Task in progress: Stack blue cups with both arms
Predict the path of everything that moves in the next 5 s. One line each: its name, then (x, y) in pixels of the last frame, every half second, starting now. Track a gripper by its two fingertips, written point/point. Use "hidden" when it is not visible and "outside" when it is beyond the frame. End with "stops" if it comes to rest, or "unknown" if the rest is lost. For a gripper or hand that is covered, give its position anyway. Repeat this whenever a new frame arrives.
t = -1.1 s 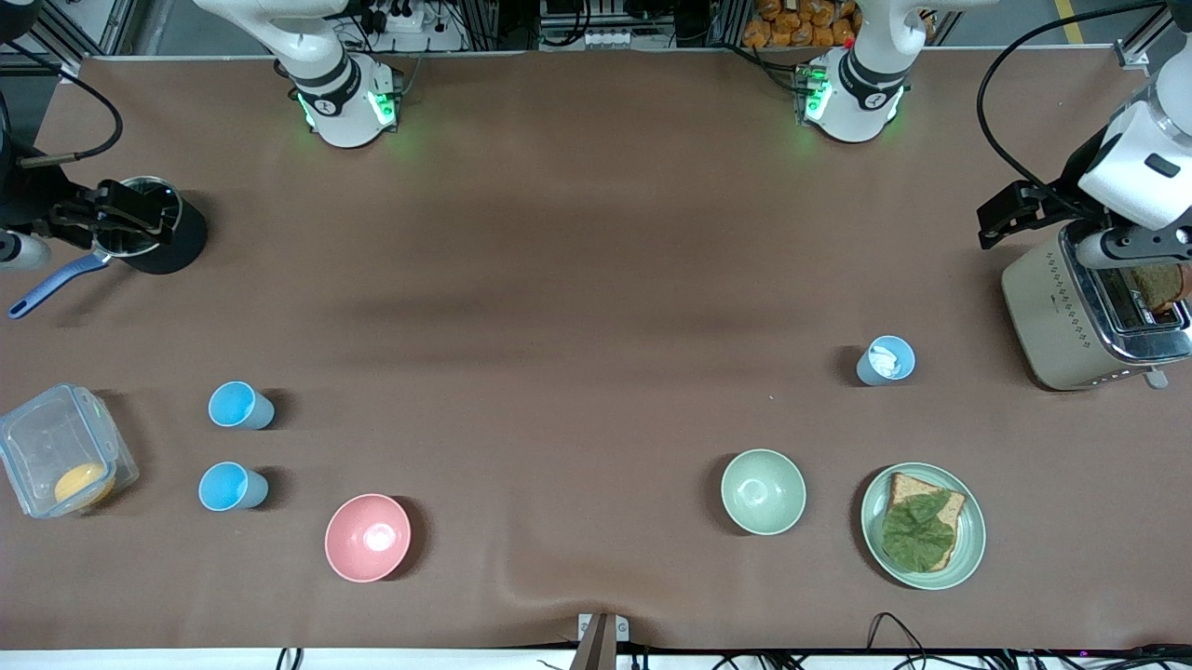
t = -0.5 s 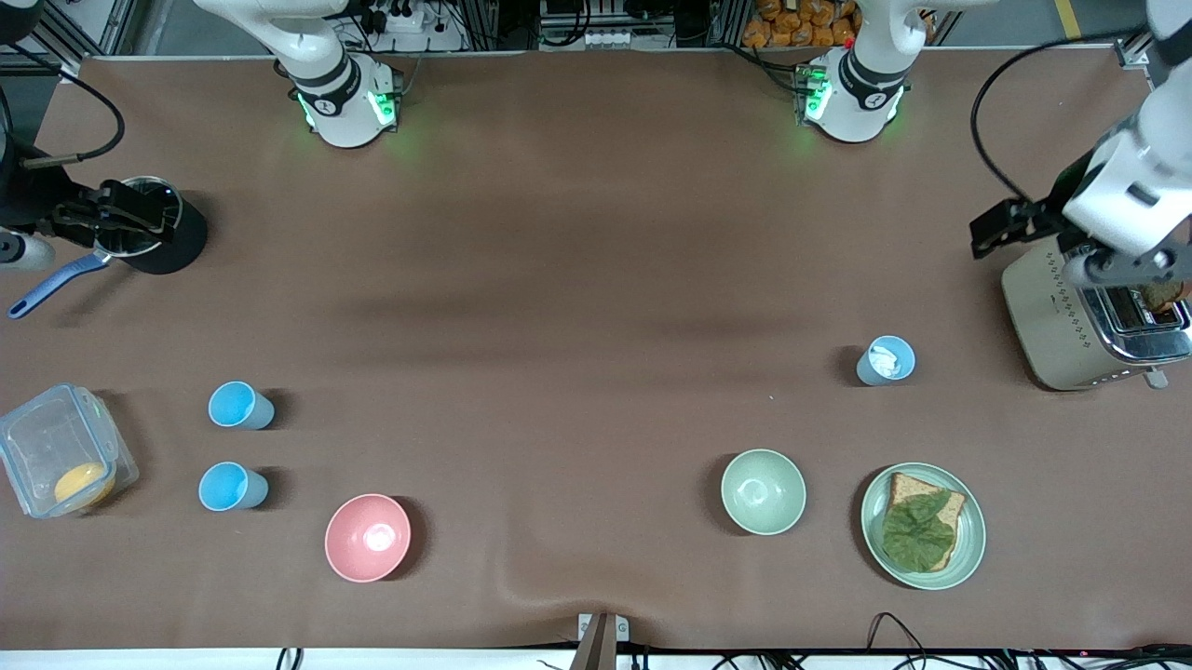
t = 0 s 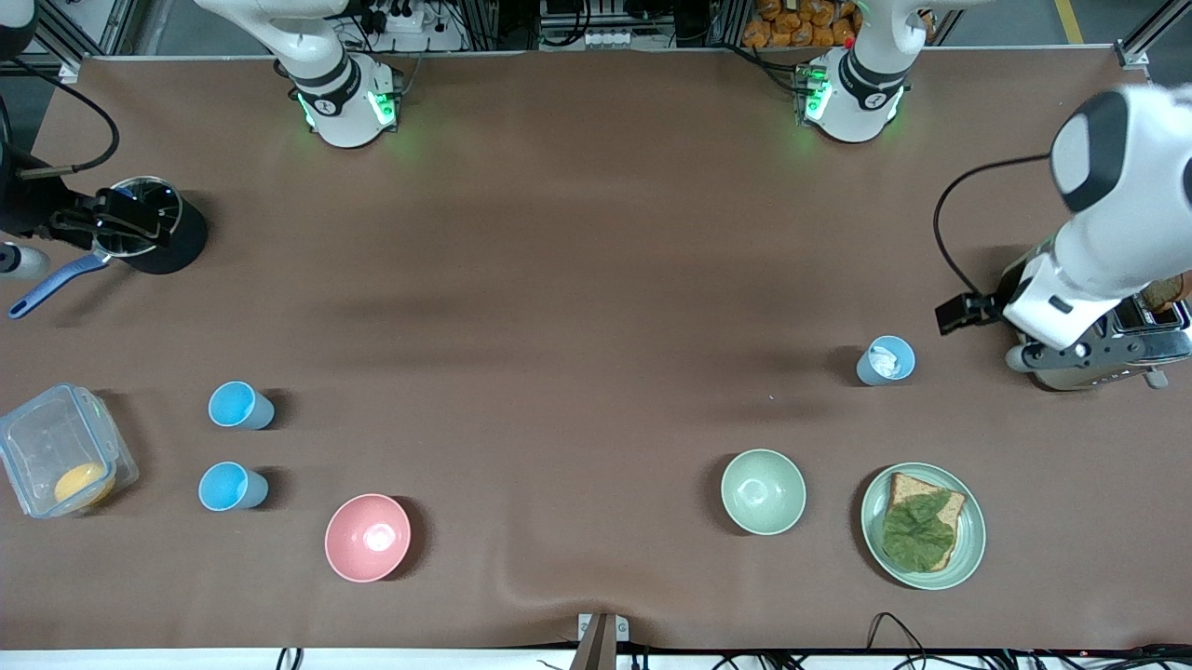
blue cup with white contents: (887, 361) (887, 361) (887, 361) (880, 361) (829, 363) (702, 344) (604, 318) (572, 313) stops
empty blue cup: (240, 406) (240, 406) (240, 406) (240, 406) (240, 406) (240, 406) (242, 403) (244, 395) (247, 378) (349, 354) (464, 320)
robot's left gripper: (944, 330)/(1009, 324) (916, 346)/(970, 340) (896, 355)/(944, 350) (885, 357)/(907, 355) (853, 366)/(854, 366) (713, 347)/(715, 347) (602, 315)/(604, 314) (586, 309)/(590, 308) (567, 314)/(603, 303) (627, 317)/(681, 296) (815, 326)/(875, 300)
robot's right gripper: (95, 243)/(166, 242) (124, 284)/(188, 285) (181, 378)/(233, 383) (186, 415)/(235, 415) (195, 410)/(242, 410) (208, 406)/(250, 407) (235, 404)/(244, 403) (232, 400)/(234, 400) (233, 387)/(235, 386) (336, 360)/(338, 360) (461, 321)/(463, 321)

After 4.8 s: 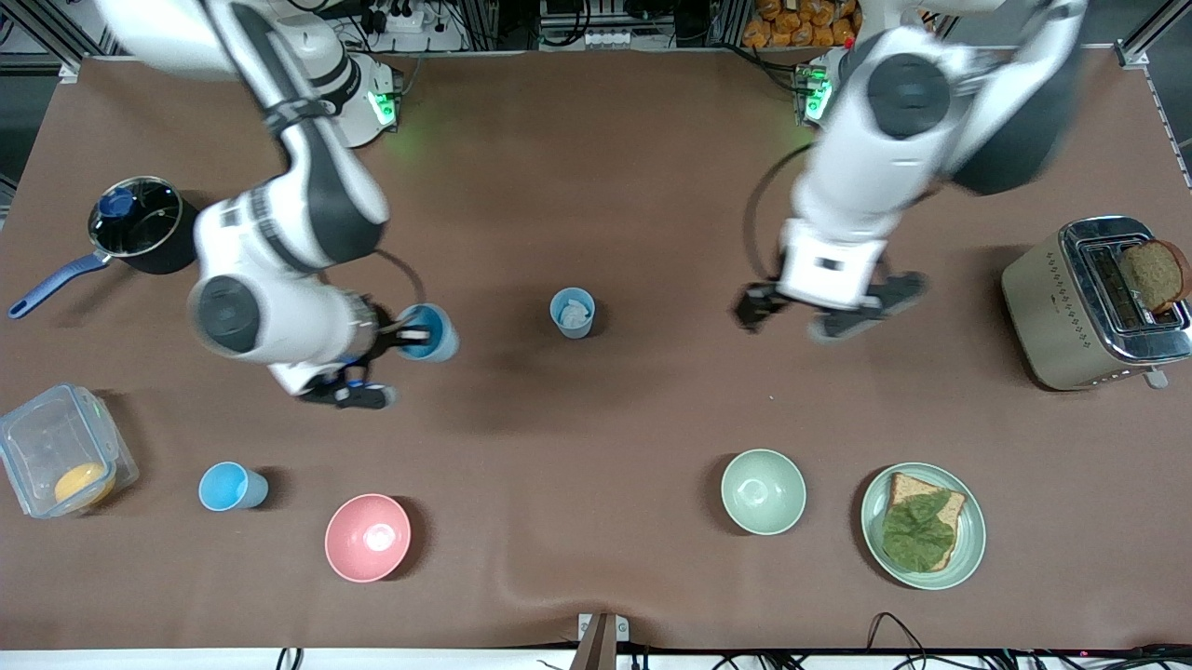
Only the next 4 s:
empty blue cup: (426, 333) (549, 292) (568, 287) (570, 298) stops
robot's left gripper: (753, 328)/(810, 300) (914, 321)/(981, 302) (968, 308)/(1042, 292) (983, 295)/(1061, 283) (984, 269)/(1065, 265) (991, 265)/(1071, 261) (994, 256)/(1075, 252) (993, 253)/(1074, 249) (994, 247)/(1076, 242)
robot's right gripper: (416, 336)/(417, 336) (541, 292)/(543, 292) (553, 288)/(555, 288) (561, 290)/(563, 291) (549, 302)/(563, 306) (501, 303)/(550, 318) (345, 343)/(396, 347) (176, 318)/(238, 317) (114, 267)/(185, 268)

